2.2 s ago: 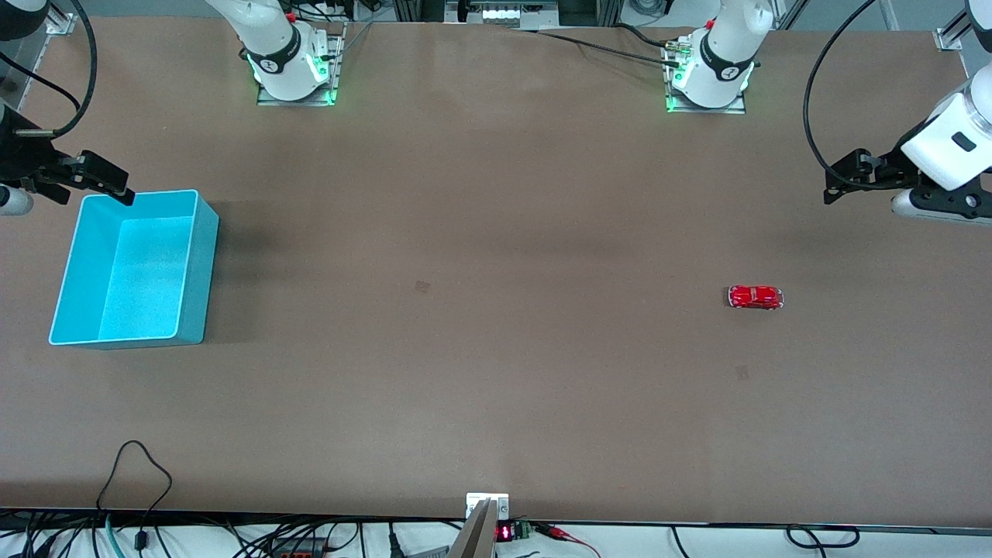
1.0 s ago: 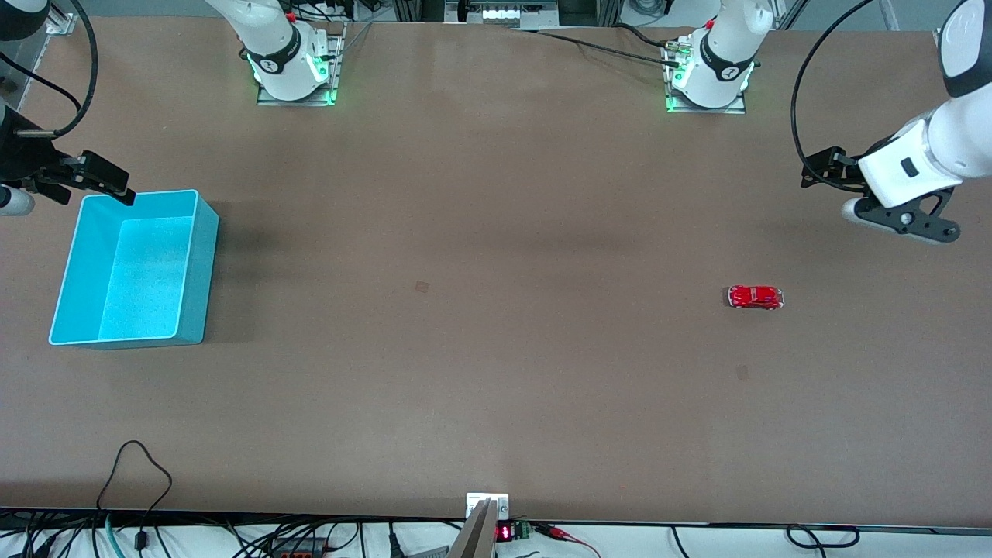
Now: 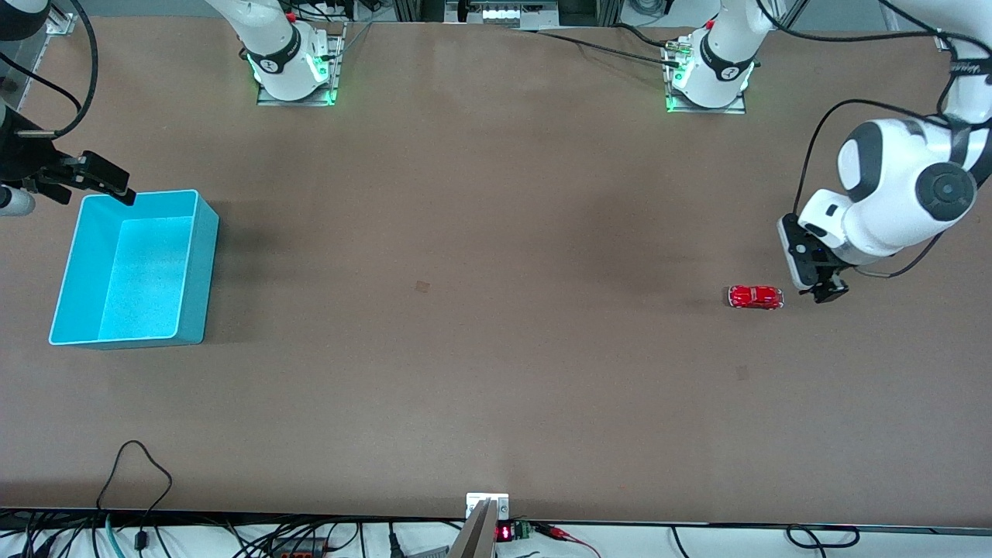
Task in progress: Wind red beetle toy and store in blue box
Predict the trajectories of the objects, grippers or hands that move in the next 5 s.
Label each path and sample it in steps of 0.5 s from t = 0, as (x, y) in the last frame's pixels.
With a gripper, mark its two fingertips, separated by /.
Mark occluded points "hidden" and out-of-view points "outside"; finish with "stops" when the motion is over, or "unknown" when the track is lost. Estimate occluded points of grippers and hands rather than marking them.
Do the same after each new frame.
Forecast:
red beetle toy car: (755, 296) (755, 296) (755, 296) (756, 297) (759, 298) (793, 299) (814, 299) (797, 299) (690, 297) (531, 292) (366, 287)
robot's left gripper: (790, 247)/(805, 289) (773, 272)/(781, 312) (757, 279)/(764, 313) (758, 288)/(760, 305) (761, 288)/(763, 305) (791, 289)/(794, 307) (819, 290)/(823, 307) (810, 285)/(815, 313) (829, 279)/(834, 320) (831, 269)/(840, 313) (835, 256)/(851, 299)

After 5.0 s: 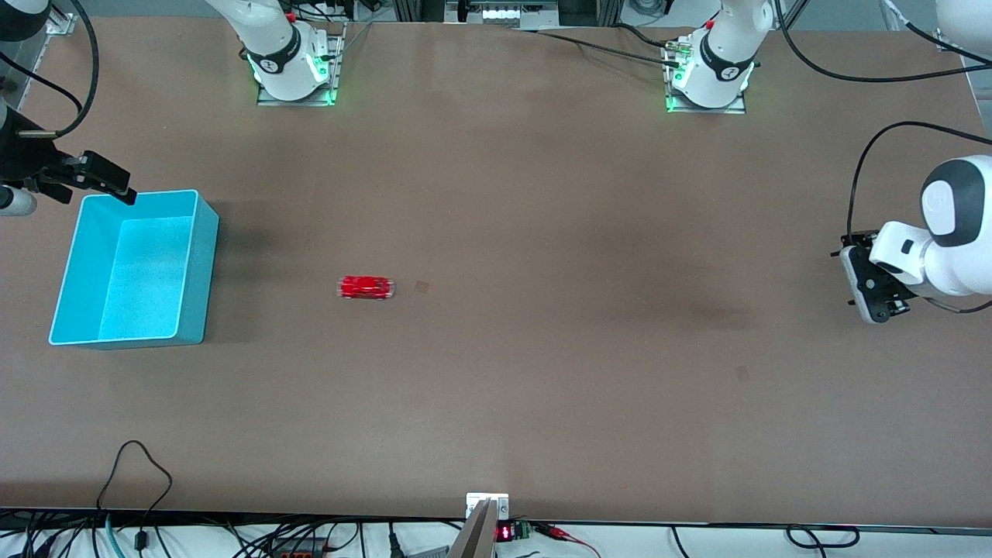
red beetle toy car: (366, 287) (297, 284) (237, 282) stops
robot's left gripper: (835, 256)/(851, 299) (827, 229)/(855, 269) (834, 201)/(876, 235) (820, 194)/(878, 214) (819, 205)/(881, 207) (796, 166)/(859, 172) (818, 165)/(885, 170) (825, 186)/(888, 188) (838, 194)/(900, 194) stops
robot's right gripper: (72, 198)/(130, 199) (72, 198)/(131, 199) (74, 198)/(132, 199) (85, 203)/(143, 204) (132, 245)/(187, 242) (152, 266)/(205, 262) (169, 279)/(217, 265) (194, 287)/(231, 261) (211, 306)/(233, 268) (225, 296)/(238, 257) (235, 298)/(247, 261)

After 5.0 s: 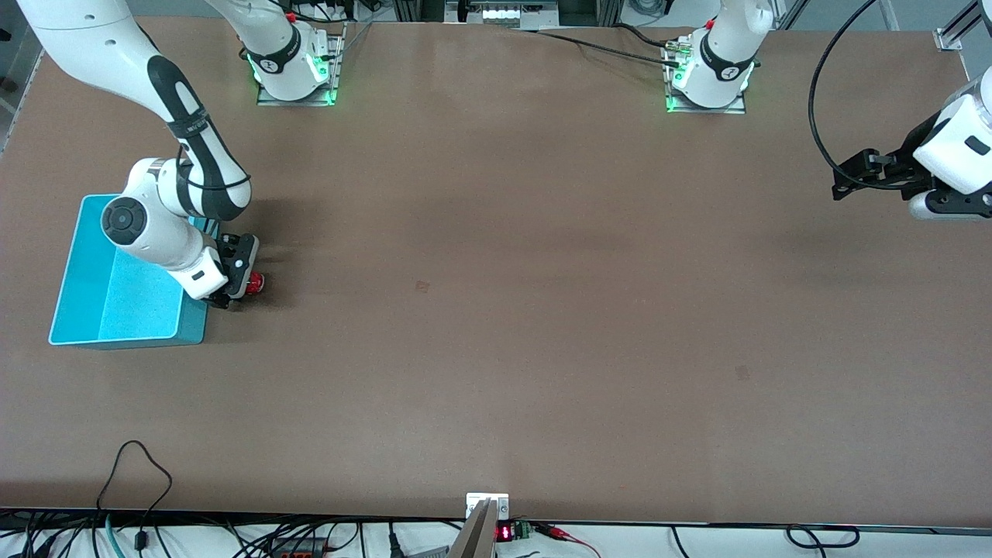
red beetle toy car: (237, 282) (237, 283) (227, 283) (209, 281) (164, 270) (142, 264) (159, 270) stops
robot's left gripper: (837, 193)/(899, 194) (829, 192)/(890, 196) (829, 191)/(890, 196) (828, 191)/(889, 196) (826, 190)/(887, 196) (825, 190)/(887, 196) (821, 188)/(882, 194) (811, 184)/(873, 191) stops
robot's right gripper: (235, 298)/(247, 261) (241, 294)/(248, 275) (241, 309)/(252, 289) (203, 289)/(225, 278) (134, 275)/(156, 275) (130, 274)/(152, 275) (154, 281)/(174, 281) (124, 286)/(164, 287) (101, 277)/(150, 278) (77, 250)/(134, 254) (48, 216)/(106, 224)

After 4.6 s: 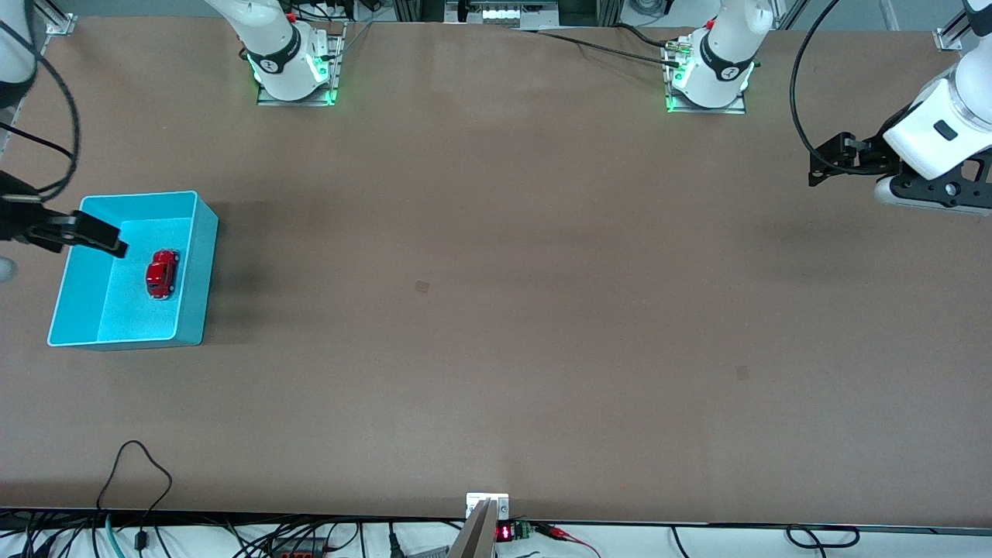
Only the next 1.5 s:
robot's right gripper: (64, 246)/(122, 251) (49, 214)/(107, 221) (57, 182)/(115, 188) (62, 179)/(119, 185)

